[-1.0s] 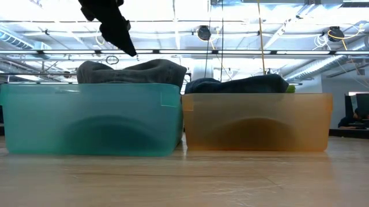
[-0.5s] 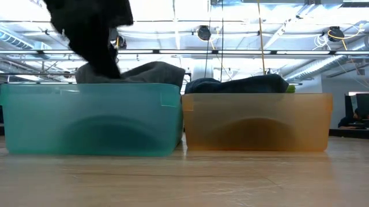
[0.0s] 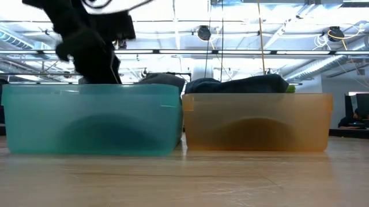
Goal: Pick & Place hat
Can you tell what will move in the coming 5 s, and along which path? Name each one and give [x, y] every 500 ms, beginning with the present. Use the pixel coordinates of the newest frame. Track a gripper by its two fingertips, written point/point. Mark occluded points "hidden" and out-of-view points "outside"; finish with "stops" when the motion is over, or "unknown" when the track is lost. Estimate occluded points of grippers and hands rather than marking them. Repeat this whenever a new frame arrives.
robot's left gripper: [127, 103]/[124, 105] [133, 45]/[133, 35] outside outside [66, 18]/[65, 16] [77, 38]/[77, 37] [80, 56]/[81, 54] [84, 64]/[84, 64] [84, 53]/[83, 52] [69, 22]/[66, 19] [79, 42]/[74, 38]
robot's right gripper: outside outside outside outside [262, 6]/[262, 6] [273, 34]/[273, 34] [271, 57]/[271, 57] [271, 60]/[271, 60] stops

